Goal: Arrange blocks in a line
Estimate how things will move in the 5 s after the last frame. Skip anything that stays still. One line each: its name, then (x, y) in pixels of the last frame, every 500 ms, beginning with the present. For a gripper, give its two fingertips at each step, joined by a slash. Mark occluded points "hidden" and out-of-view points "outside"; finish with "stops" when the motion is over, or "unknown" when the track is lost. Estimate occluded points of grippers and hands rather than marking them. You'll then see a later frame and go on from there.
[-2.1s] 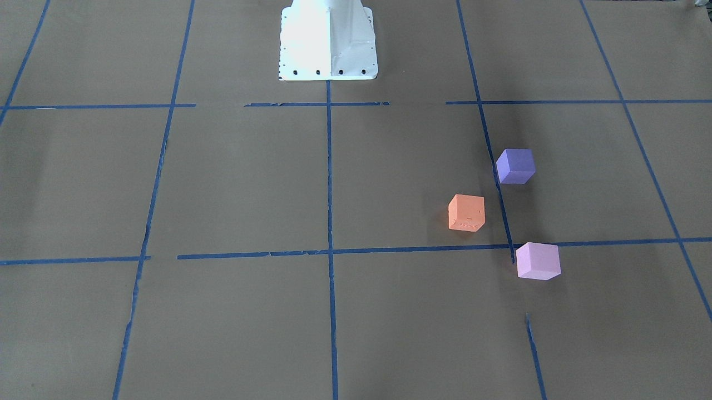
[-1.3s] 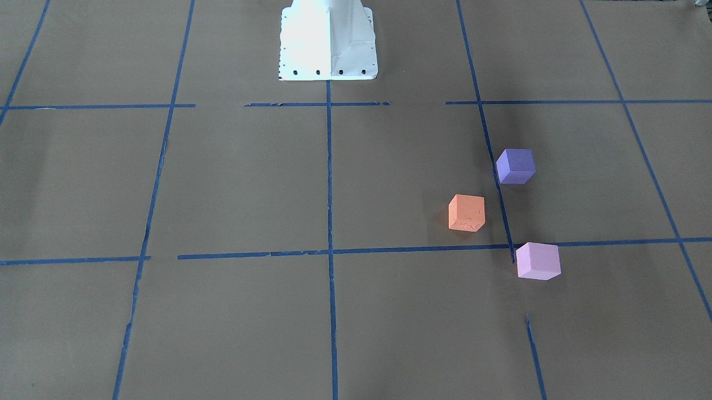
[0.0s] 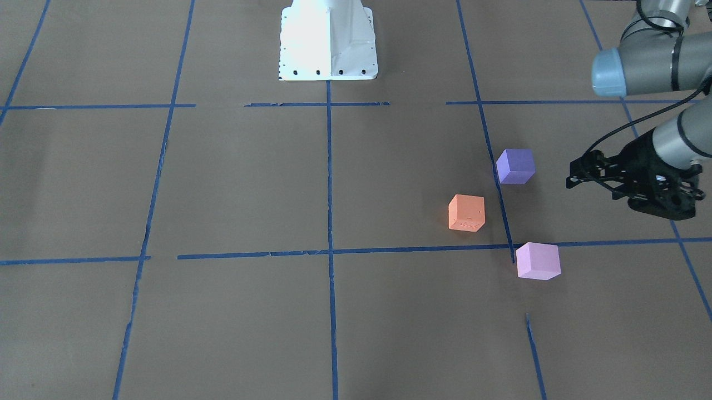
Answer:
orange block: (466, 212) (466, 212) (466, 212) (466, 212) (466, 212) (466, 212) (469, 212) (475, 211) (486, 210) (522, 207) (549, 206)
robot's left gripper: (610, 195)/(568, 184) (546, 201)/(504, 191) (501, 205)/(462, 199) (495, 208)/(456, 204) (492, 211)/(454, 207) (485, 210)/(448, 205) (483, 213)/(449, 208) (474, 214)/(451, 210) (499, 207)/(474, 204) (552, 200)/(528, 198) (560, 206)/(537, 204)

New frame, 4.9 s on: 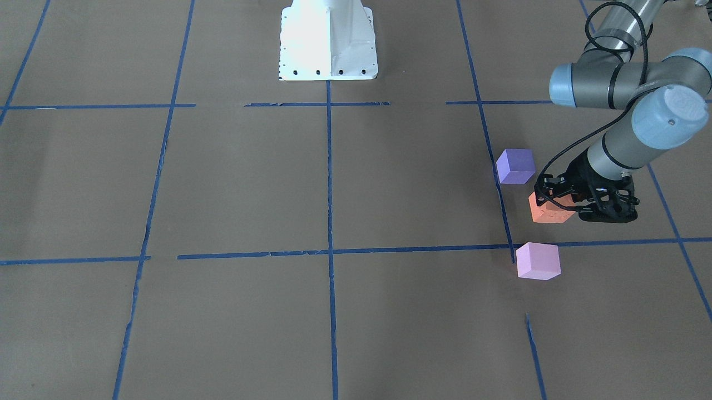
orange block: (551, 206) (543, 208) (535, 211) (528, 213) stops
robot's left gripper: (561, 203)/(537, 202) (552, 213)/(530, 211) (540, 215)/(518, 213) (538, 215)/(516, 212) (537, 214)/(515, 212) (538, 213)/(515, 211) (547, 213)/(511, 210) (559, 210)/(521, 207) (612, 202)/(571, 203) (690, 183)/(653, 194) outside/(710, 179)

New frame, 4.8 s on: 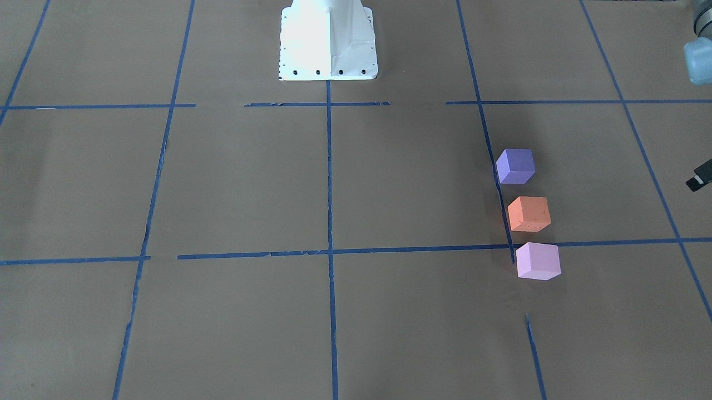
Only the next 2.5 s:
robot's left gripper: outside/(687, 187) outside outside outside outside outside

